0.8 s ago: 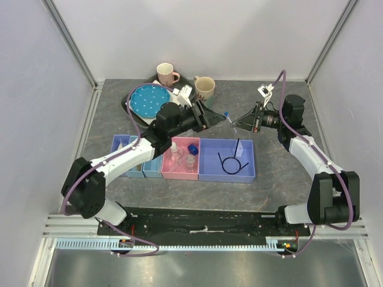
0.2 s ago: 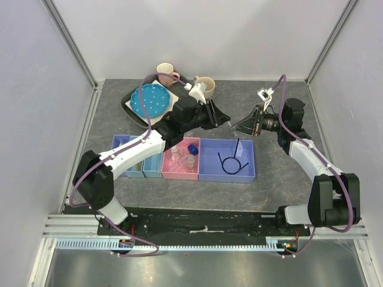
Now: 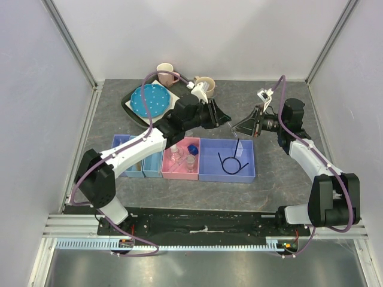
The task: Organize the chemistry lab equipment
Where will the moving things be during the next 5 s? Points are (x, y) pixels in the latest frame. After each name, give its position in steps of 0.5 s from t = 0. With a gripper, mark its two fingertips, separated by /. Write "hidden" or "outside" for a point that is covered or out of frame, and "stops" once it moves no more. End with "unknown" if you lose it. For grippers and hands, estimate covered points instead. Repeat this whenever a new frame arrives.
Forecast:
robot's left gripper: (226, 119)/(231, 119) (229, 125)/(230, 125) (193, 113)/(193, 113) (182, 108)/(183, 108) stops
robot's right gripper: (232, 129)/(232, 128) (231, 136)/(232, 134) (236, 139)/(239, 130) (239, 139)/(245, 129) stops

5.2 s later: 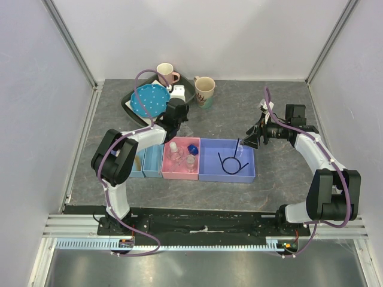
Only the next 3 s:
robot's left gripper: (181, 110)/(182, 110) (181, 111)/(182, 111) (179, 113)/(182, 114) (174, 115)/(183, 116) (160, 104)/(176, 105) (126, 107)/(144, 109) (127, 116)/(145, 120)
robot's right gripper: (241, 142)/(246, 133) (240, 143)/(246, 134) (241, 143)/(246, 133) (241, 143)/(246, 133) (249, 138)/(258, 128) (284, 97)/(307, 96) (296, 94)/(321, 96)

